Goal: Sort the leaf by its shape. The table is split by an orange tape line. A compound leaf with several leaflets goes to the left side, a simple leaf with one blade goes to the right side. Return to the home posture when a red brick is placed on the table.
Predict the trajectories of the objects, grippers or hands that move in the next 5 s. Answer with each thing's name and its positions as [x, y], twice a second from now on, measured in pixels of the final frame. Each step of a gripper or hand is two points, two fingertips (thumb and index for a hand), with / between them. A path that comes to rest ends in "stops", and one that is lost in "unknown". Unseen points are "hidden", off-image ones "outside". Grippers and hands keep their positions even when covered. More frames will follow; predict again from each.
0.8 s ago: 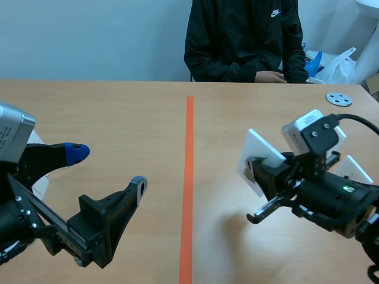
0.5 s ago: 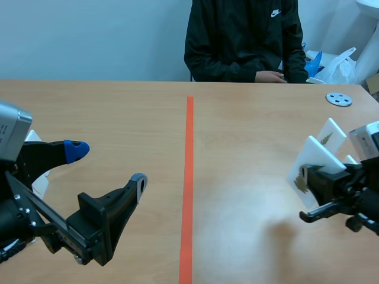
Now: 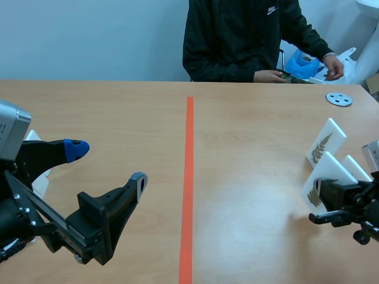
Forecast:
white tile with dark serrated leaf: [327, 186] [326, 198] stops
red and green toy brick stack: hidden hidden hidden [297, 66] [287, 77] [287, 74] [285, 66] [256, 100] [208, 162] [192, 191] [192, 192]
hand on the left: [282, 73]/[286, 80] [285, 75]/[288, 82] [286, 75]/[289, 83] [285, 74]/[294, 80] [282, 72]/[293, 82] [283, 70]/[290, 80] [282, 60]/[291, 73] [261, 94]/[253, 107] [228, 157]/[189, 169] [224, 179]/[169, 186] [249, 115]/[204, 134]
hand on the right: [329, 75]/[329, 80] [296, 78]/[301, 81] [298, 79]/[304, 82] [296, 62]/[307, 69] [287, 75]/[298, 81] [295, 80]/[302, 84] [293, 82]/[299, 85] outside outside outside outside
robot's right gripper: [316, 185]/[319, 184] [318, 194]/[320, 194] [312, 192]/[327, 192] [327, 136]/[367, 133] [321, 130]/[372, 112] [257, 172]/[300, 146] [265, 157]/[312, 132] [239, 173]/[284, 144] stops

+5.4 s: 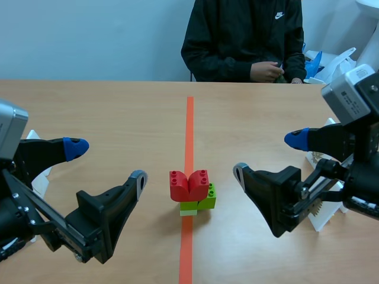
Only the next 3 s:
hand on the left: [277, 63]/[284, 72] [278, 66]/[284, 74] [279, 68]/[285, 77] [269, 62]/[275, 70] [219, 21]/[225, 25] [242, 57]/[245, 63] [245, 63]/[247, 69]

